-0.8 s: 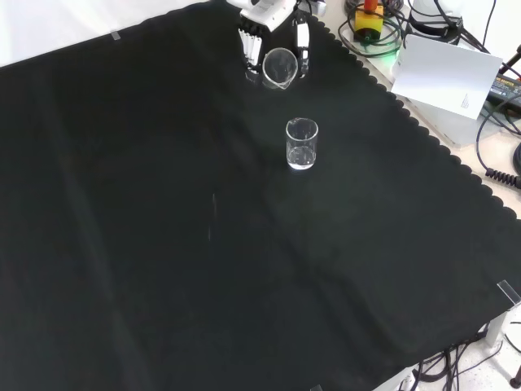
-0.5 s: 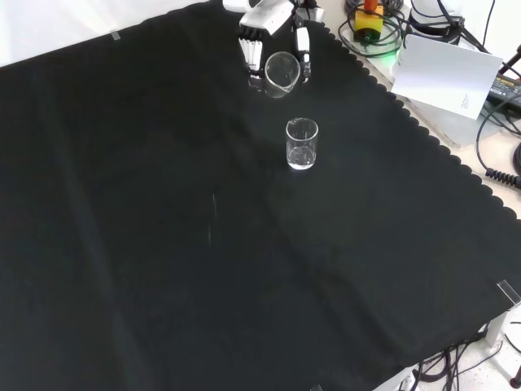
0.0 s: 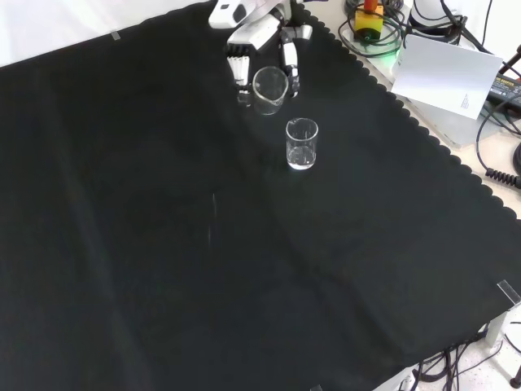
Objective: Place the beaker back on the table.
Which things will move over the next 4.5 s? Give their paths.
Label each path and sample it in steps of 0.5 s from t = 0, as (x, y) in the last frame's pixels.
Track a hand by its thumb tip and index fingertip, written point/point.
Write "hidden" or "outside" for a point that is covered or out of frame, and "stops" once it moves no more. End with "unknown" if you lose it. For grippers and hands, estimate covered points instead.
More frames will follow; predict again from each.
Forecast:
empty clear glass beaker: (269, 90) (236, 109) (214, 133) (212, 152) (212, 159) (214, 161) (214, 156) (213, 151) stops
white five-fingered robot hand: (294, 94)/(245, 103) (261, 112)/(212, 121) (239, 136)/(191, 144) (236, 154)/(189, 163) (237, 161)/(191, 171) (238, 163)/(193, 173) (238, 156)/(192, 167) (237, 151)/(191, 163) (234, 149)/(186, 162) (234, 140)/(180, 153)

